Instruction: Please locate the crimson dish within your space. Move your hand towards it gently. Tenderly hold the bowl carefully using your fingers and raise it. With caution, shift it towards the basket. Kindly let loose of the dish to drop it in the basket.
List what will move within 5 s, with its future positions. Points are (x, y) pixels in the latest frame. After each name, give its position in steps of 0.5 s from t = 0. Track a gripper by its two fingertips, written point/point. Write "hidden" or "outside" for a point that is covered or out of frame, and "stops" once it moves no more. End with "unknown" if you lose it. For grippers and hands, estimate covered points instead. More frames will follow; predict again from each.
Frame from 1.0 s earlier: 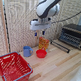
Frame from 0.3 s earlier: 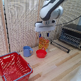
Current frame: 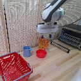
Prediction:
red bowl: (41, 54) (41, 54) (41, 54) (42, 54) (42, 54) (43, 54) (44, 52) (43, 45) (39, 39) (31, 35) (21, 34)
yellow and orange food box: (44, 44) (44, 44) (43, 44) hidden hidden hidden (48, 46) stops
gripper: (50, 37)/(43, 38) (52, 43)/(45, 43) (51, 49)/(44, 49) (52, 54)/(45, 55) (52, 55)/(46, 56) (49, 56)/(48, 56) (49, 52)/(49, 52) (49, 44)/(49, 44) (44, 38)/(44, 38) (37, 34)/(37, 34) (29, 33)/(29, 34)

